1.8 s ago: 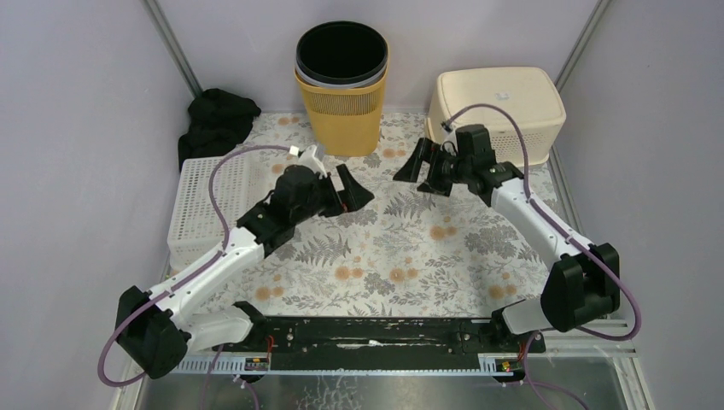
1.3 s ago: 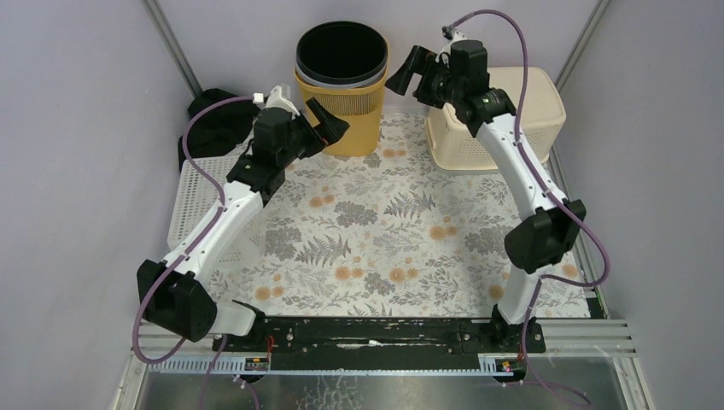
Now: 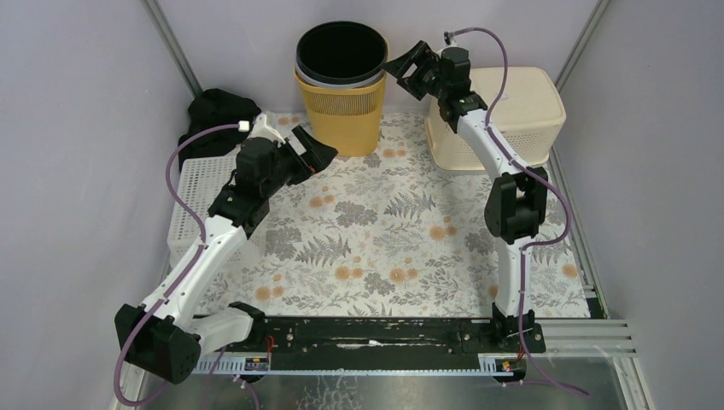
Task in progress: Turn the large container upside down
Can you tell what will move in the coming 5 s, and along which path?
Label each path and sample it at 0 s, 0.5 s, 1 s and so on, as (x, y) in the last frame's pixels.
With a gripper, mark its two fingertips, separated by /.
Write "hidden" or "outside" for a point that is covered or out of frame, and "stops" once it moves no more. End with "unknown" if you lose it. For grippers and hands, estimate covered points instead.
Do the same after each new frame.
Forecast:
black bucket: (342, 59) (342, 59) (342, 59) (342, 59) (342, 59) (342, 59) (341, 59) (344, 65) (353, 81) (366, 103) (372, 114)
grey bucket: (342, 80) (342, 80) (342, 80) (342, 80) (342, 80) (342, 80) (341, 80) (344, 87) (352, 104) (364, 127) (369, 138)
yellow mesh bin: (342, 102) (342, 102) (342, 102) (342, 102) (342, 102) (342, 102) (341, 102) (344, 108) (353, 125) (363, 146) (368, 157)
robot's left gripper: (312, 161)/(336, 147) (312, 162)/(336, 148) (312, 165)/(336, 152) (293, 152)/(314, 132) (286, 137)/(294, 112) (288, 114)/(292, 94) (291, 108)/(295, 90) (295, 114)/(300, 98) (308, 134)/(314, 119) (318, 156)/(327, 142) (297, 161)/(320, 143)
robot's right gripper: (383, 64)/(397, 79) (382, 75)/(392, 85) (391, 79)/(402, 86) (389, 81)/(404, 90) (399, 95)/(412, 106) (391, 95)/(399, 109) (380, 94)/(387, 107) (382, 103)/(389, 115) (391, 117)/(400, 129) (406, 147)/(419, 157) (409, 168)/(432, 173)

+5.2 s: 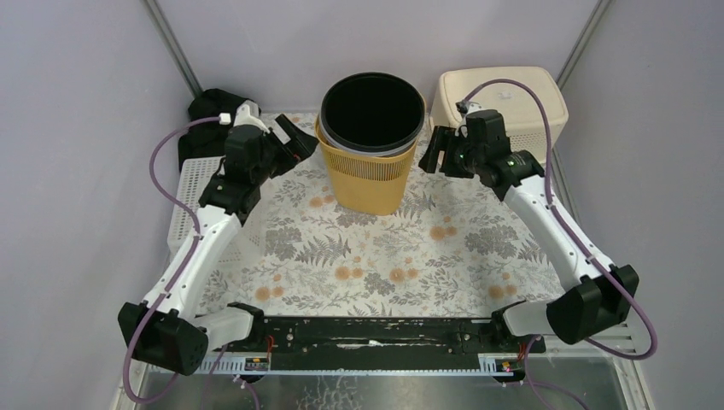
robot's left gripper: (291, 152)/(316, 136) (295, 93)/(325, 81) (310, 101)/(332, 95) (317, 105)/(338, 102) (319, 105)/(328, 104) (328, 100)/(331, 100) (312, 103)/(341, 100) (315, 106)/(335, 104) (317, 107)/(332, 106) (319, 108)/(325, 108) (321, 107)/(321, 107)
robot's right gripper: (421, 163)/(445, 167) (431, 113)/(446, 115) (423, 102)/(436, 103) (421, 100)/(434, 101) (419, 104)/(425, 104) stops

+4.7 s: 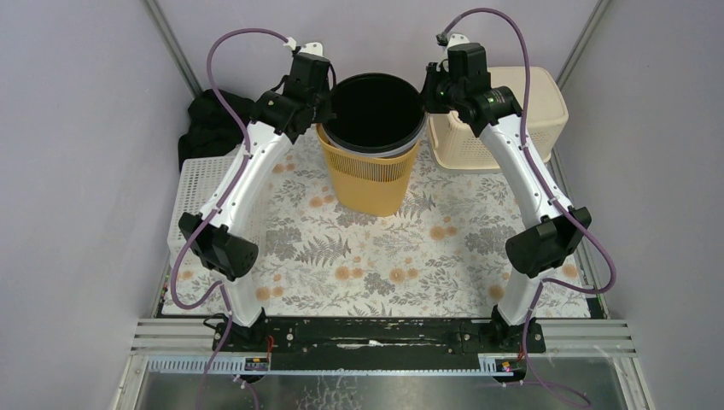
black bucket: (373, 117) (373, 114) (377, 111) (376, 111) (376, 112) (375, 112) (375, 112) (376, 113) (377, 110) (376, 101) (374, 88)
robot's left gripper: (321, 108)/(322, 108) (322, 104)/(322, 104) (322, 99)/(324, 98) (313, 100)/(335, 96) (308, 102)/(333, 97) (314, 107)/(334, 105) (325, 105)/(327, 105) (329, 103)/(331, 103) (329, 100)/(331, 99) (330, 89)/(332, 89) (332, 62)/(334, 62)
robot's right gripper: (418, 100)/(421, 100) (419, 100)/(422, 100) (424, 91)/(427, 91) (424, 89)/(427, 89) (424, 89)/(427, 89) (423, 89)/(426, 89) (421, 88)/(424, 88) (413, 79)/(435, 79) (414, 95)/(429, 95) (416, 78)/(431, 78) (436, 45)/(437, 45)

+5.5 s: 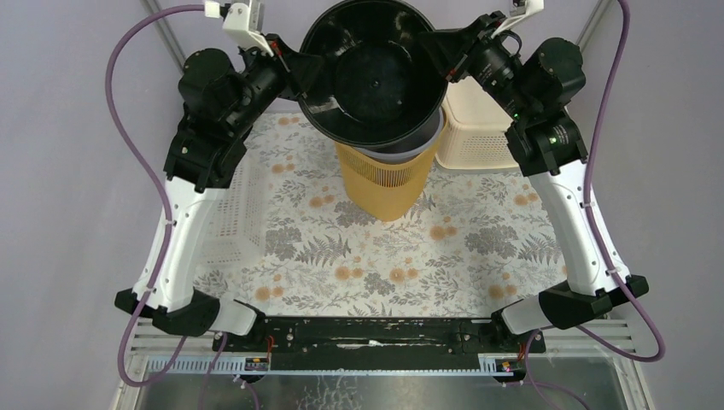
black bucket: (372, 75) (346, 91) (320, 107) (294, 123) (306, 187) (321, 212) (331, 226) (340, 226) stops
robot's left gripper: (316, 55)/(318, 55) (292, 49)/(294, 49) (250, 72)/(252, 72) (240, 121)/(243, 120) (265, 183)/(267, 182) (284, 197)/(301, 194) (286, 189)/(309, 185) (311, 131)/(332, 127) (333, 108)/(351, 105) (331, 109)/(351, 107) (331, 118)/(350, 117)
robot's right gripper: (423, 32)/(427, 31) (405, 15)/(408, 12) (349, 26)/(352, 23) (321, 75)/(325, 73) (336, 152)/(340, 151) (345, 179)/(356, 175) (349, 180)/(370, 171) (394, 103)/(412, 100) (430, 103)/(448, 104) (434, 109)/(448, 109) (434, 114)/(446, 114)

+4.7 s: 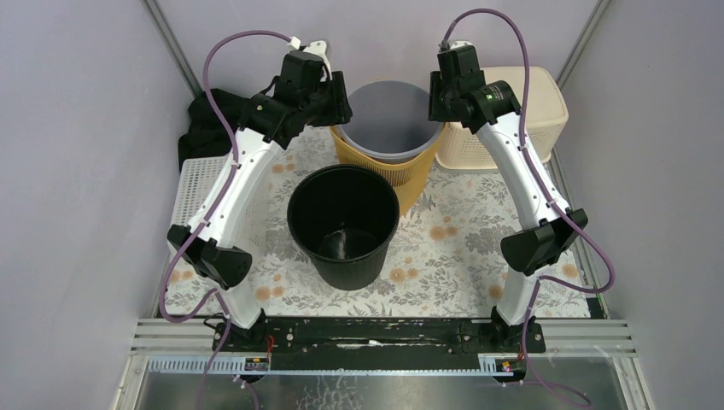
grey bucket: (389, 134) (389, 134) (389, 134) (389, 134) (389, 128) (386, 97) (393, 56) (434, 53) (468, 82) (462, 152) (453, 193)
yellow mesh bin: (387, 156) (387, 156) (387, 156) (387, 156) (387, 154) (380, 149) (378, 142) (378, 142) (378, 141) (380, 136) (380, 134)
robot's left gripper: (330, 112)/(349, 110) (332, 121)/(351, 120) (333, 123)/(351, 122) (335, 123)/(352, 122) (337, 119)/(344, 118) (332, 92)/(339, 91) (325, 53)/(333, 53) (362, 50)/(369, 51) (405, 86)/(411, 88) (403, 157)/(409, 159) (397, 183)/(410, 188)
robot's right gripper: (434, 111)/(448, 112) (433, 115)/(446, 115) (433, 115)/(445, 115) (431, 115)/(442, 115) (433, 112)/(437, 112) (436, 83)/(440, 83) (456, 39)/(459, 39) (499, 40)/(503, 40) (530, 78)/(535, 78) (511, 155)/(515, 156) (499, 195)/(505, 197)

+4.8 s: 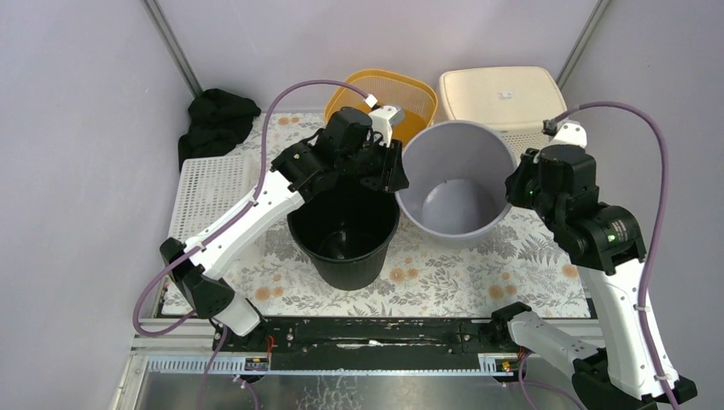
black bucket: (343, 227) (341, 227) (328, 233) (319, 237) stops
grey bucket: (457, 183) (445, 212) (431, 202) (422, 207) (419, 210) (422, 207) (396, 172) (372, 148) (365, 138) (369, 131) (380, 128)
yellow mesh bin: (380, 134) (380, 134) (372, 130) (364, 134) (358, 136) (356, 135) (334, 113) (314, 98) (302, 93) (296, 91) (296, 92)
robot's left gripper: (399, 180)/(410, 184) (398, 184)/(416, 192) (382, 183)/(411, 196) (370, 180)/(400, 193) (364, 177)/(395, 189) (344, 161)/(377, 173) (321, 193)/(350, 205) (322, 198)/(351, 210) (325, 197)/(355, 209) (321, 197)/(350, 209) (319, 198)/(349, 210)
robot's right gripper: (507, 180)/(510, 181) (479, 203)/(504, 207) (467, 198)/(488, 201) (469, 196)/(474, 197) (470, 195)/(474, 195) (473, 188)/(477, 189) (443, 146)/(446, 146) (412, 115)/(415, 116) (400, 101)/(402, 102) (413, 96)/(416, 98) (423, 96)/(426, 97)

